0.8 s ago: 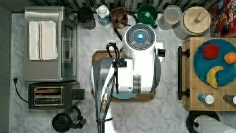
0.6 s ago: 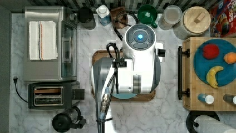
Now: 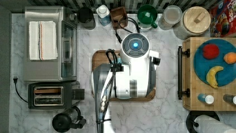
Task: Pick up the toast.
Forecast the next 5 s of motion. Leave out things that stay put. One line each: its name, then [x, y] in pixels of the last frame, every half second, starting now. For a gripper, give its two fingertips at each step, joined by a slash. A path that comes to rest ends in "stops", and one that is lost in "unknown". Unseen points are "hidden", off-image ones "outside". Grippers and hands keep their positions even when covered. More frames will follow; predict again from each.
gripper: [134, 66]/[132, 64] [119, 75]/[118, 71] [94, 81]/[93, 74] [72, 95]/[71, 77] [53, 95]/[52, 77] [53, 97]/[55, 79] [52, 92]/[55, 74] [47, 93]/[50, 75] [43, 90]/[48, 72] [41, 93]/[46, 75] [45, 95]/[49, 80]

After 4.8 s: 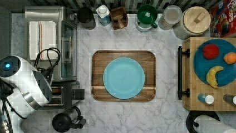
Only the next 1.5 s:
gripper: [42, 96]/[47, 79] [46, 93]/[49, 84] [48, 90]/[49, 87] [48, 91]/[49, 87]

